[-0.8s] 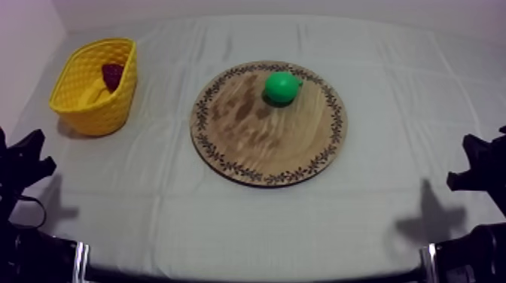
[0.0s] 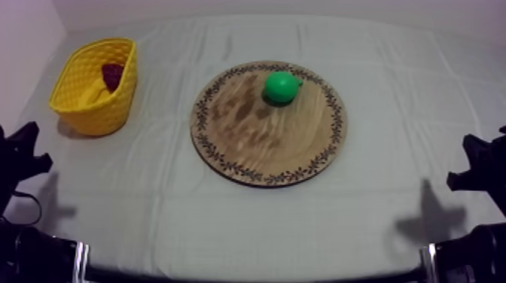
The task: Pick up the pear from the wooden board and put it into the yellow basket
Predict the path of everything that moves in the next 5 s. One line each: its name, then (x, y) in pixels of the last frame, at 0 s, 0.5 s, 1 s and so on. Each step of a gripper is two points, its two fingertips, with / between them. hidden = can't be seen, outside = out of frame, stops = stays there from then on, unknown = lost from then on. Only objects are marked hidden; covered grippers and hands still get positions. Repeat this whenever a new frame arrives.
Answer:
robot's left gripper: (38, 129)/(38, 129) (17, 80)/(17, 80) outside outside outside (264, 32)/(264, 32) (269, 60)/(279, 65) (251, 63)/(301, 79) (257, 70)/(300, 86) (264, 76)/(301, 93) (266, 83)/(295, 97)

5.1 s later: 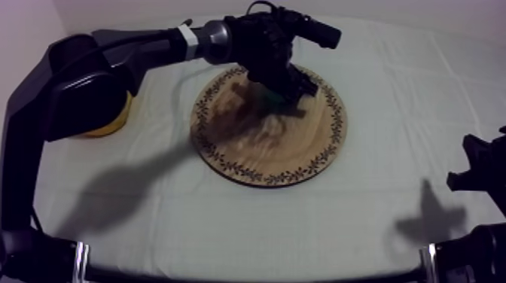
green pear: (281, 87) (258, 53) (163, 46) (94, 50) (77, 61) (87, 72) (99, 96) (98, 101) (101, 98) stops
robot's left gripper: (265, 82)/(293, 97) (243, 50)/(274, 62) (153, 36)/(184, 45) (75, 48)/(105, 52) (73, 70)/(101, 71) (70, 64)/(110, 62) (66, 53)/(100, 48) (47, 42)/(53, 40) (32, 97)/(32, 97) (45, 136)/(46, 136) (47, 138)/(47, 138)

